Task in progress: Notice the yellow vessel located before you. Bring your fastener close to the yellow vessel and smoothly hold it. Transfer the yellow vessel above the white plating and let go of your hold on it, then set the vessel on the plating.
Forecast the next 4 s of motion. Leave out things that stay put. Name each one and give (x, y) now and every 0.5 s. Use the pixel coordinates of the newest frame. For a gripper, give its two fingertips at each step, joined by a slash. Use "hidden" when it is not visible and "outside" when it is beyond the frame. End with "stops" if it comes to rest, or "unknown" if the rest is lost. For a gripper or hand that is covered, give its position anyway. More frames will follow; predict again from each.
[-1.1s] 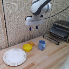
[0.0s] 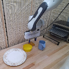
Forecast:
yellow bowl: (28, 48) (28, 48) (28, 48) (27, 47) (26, 46) (24, 42) (20, 41) (17, 47) (16, 53)
gripper: (35, 40)/(30, 42) (34, 45)/(28, 46) (33, 46)/(28, 48) (32, 47)/(29, 48) (30, 45)/(30, 45) (29, 40)/(29, 40) (25, 39)/(25, 40) (20, 46)/(20, 46) (20, 51)/(20, 52)

